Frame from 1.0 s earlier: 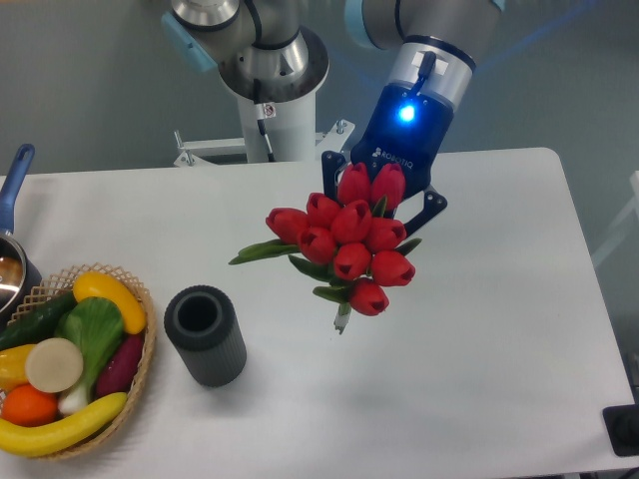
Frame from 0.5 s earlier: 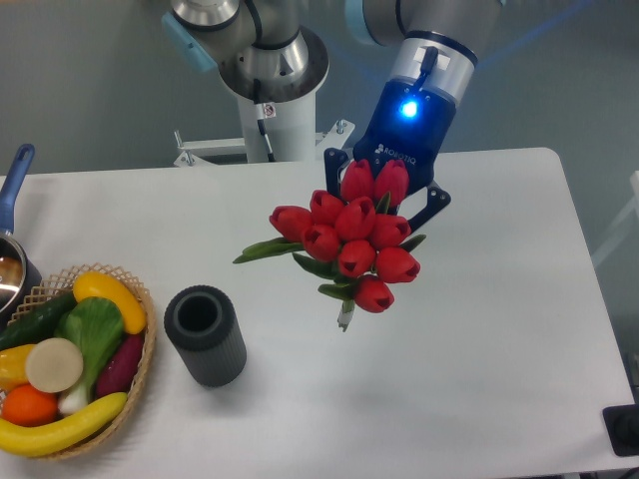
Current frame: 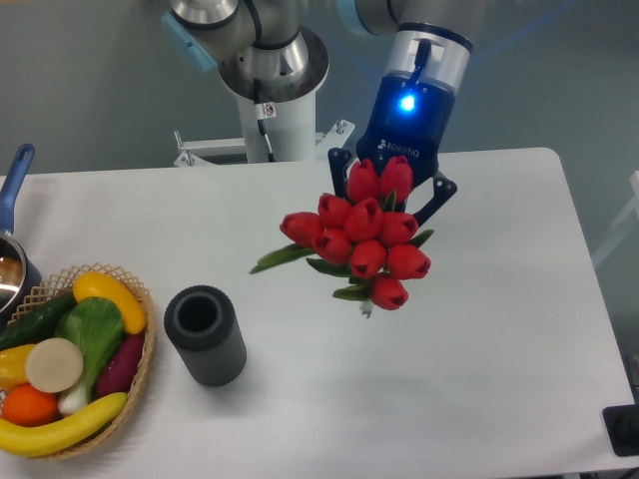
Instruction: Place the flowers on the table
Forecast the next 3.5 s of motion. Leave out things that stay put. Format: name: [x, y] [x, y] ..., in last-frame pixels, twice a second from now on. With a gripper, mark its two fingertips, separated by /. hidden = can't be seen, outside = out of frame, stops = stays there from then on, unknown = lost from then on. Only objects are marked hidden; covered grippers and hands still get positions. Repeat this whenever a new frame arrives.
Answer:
red tulip bouquet: [359, 237] [369, 258] [373, 285] [382, 308] [393, 330] [397, 340] [398, 346] [398, 346]
gripper: [379, 261]/[351, 252] [393, 272]/[366, 267] [395, 276]/[373, 272] [408, 296]/[390, 290] [411, 320]/[393, 312] [432, 333]/[384, 311] [451, 306]/[397, 291] [456, 232]/[409, 200]

